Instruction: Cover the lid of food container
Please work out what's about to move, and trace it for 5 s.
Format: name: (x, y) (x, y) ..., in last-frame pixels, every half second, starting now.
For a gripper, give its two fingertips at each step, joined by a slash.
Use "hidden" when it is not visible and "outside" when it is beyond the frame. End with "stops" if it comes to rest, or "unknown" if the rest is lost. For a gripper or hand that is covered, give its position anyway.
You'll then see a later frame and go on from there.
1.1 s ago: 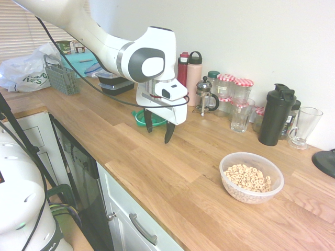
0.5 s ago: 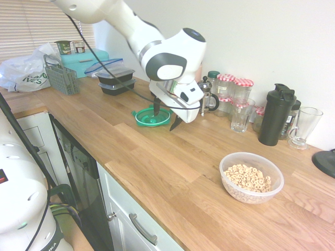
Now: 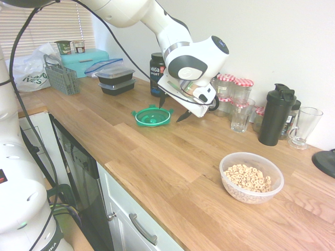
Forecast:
green plastic lid: (152, 117) (152, 117) (152, 117) (152, 117) (152, 117) (150, 116) (150, 116) (155, 104) (176, 89) (211, 93) (247, 96)
gripper: (177, 119)/(161, 107) (174, 117)/(158, 107) (172, 121)/(157, 112) (171, 120)/(156, 111) (171, 121)/(158, 114) (167, 120)/(161, 117) (166, 121)/(166, 120) (170, 109)/(170, 109) (188, 79)/(188, 79) (229, 59)/(229, 59) (266, 59)/(266, 59)

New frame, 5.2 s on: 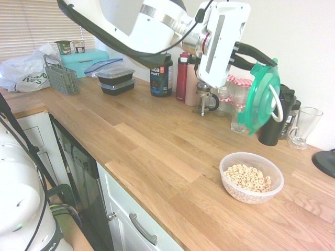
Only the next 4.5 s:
green plastic lid: (262, 97) (268, 118) (274, 140) (278, 155) (277, 158) (275, 157) (264, 154) (253, 154) (244, 160) (241, 163)
clear plastic container of cereal: (251, 177) (251, 177) (251, 177) (251, 177) (251, 177) (249, 176) (245, 173) (242, 171) stops
gripper: (271, 68)/(271, 68) (270, 91)/(270, 91) (278, 110)/(278, 110) (279, 125)/(279, 125) (280, 125)/(280, 125) (277, 124)/(277, 124) (271, 124)/(271, 124) (244, 125)/(244, 125) (228, 129)/(224, 136) (205, 114)/(194, 122)

